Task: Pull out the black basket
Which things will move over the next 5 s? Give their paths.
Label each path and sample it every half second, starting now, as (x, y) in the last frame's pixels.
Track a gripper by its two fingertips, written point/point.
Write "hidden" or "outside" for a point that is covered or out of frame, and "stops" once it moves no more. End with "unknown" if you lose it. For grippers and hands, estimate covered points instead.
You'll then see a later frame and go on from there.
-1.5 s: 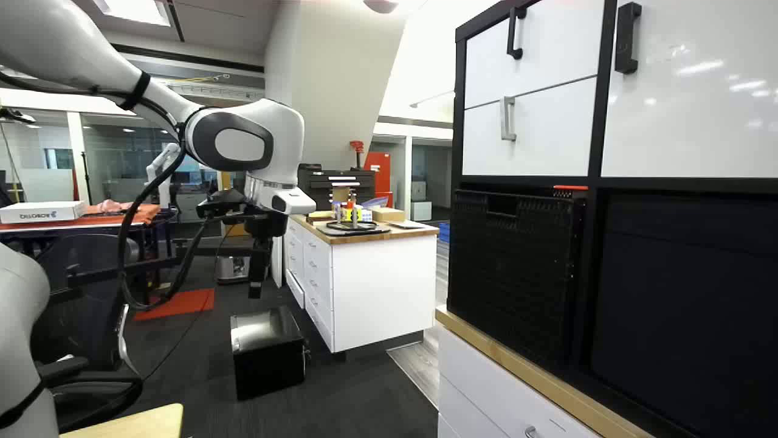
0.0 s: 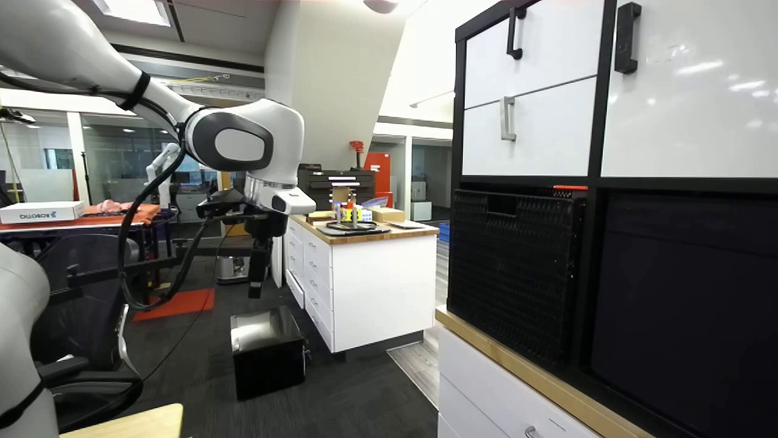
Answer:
gripper: (256, 296)/(261, 277) (267, 299)/(270, 282) (319, 294)/(309, 281) (381, 270)/(354, 265) (406, 263)/(376, 260) (407, 263)/(376, 260) (412, 255)/(380, 254) (431, 228)/(395, 234) (442, 207)/(406, 220) (436, 196)/(404, 213) (440, 180)/(413, 203)

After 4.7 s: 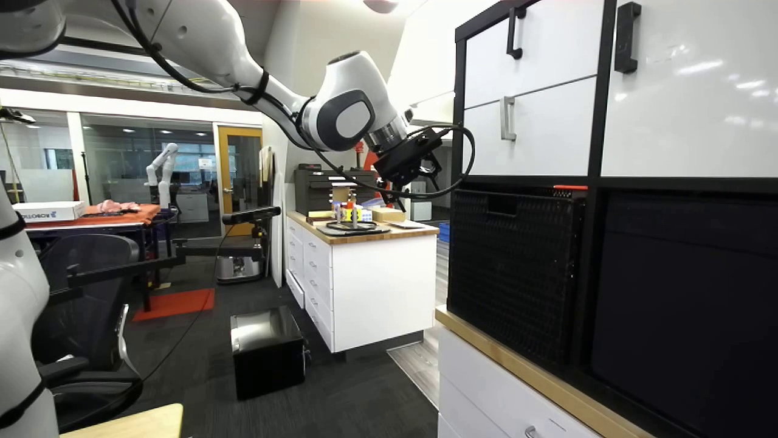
black woven basket: (514, 275) (514, 275) (514, 275) (514, 275) (514, 275) (514, 275) (513, 275) (513, 275) (507, 275) (502, 276) (498, 278)
gripper: (436, 190)/(406, 209) (445, 178)/(419, 202) (463, 187)/(439, 211) (472, 179)/(450, 205) (476, 185)/(454, 210) (478, 192)/(454, 216) (477, 200)/(462, 215) (470, 203)/(466, 207) (454, 205)/(452, 207) (442, 206)/(440, 208) (426, 207)/(423, 209)

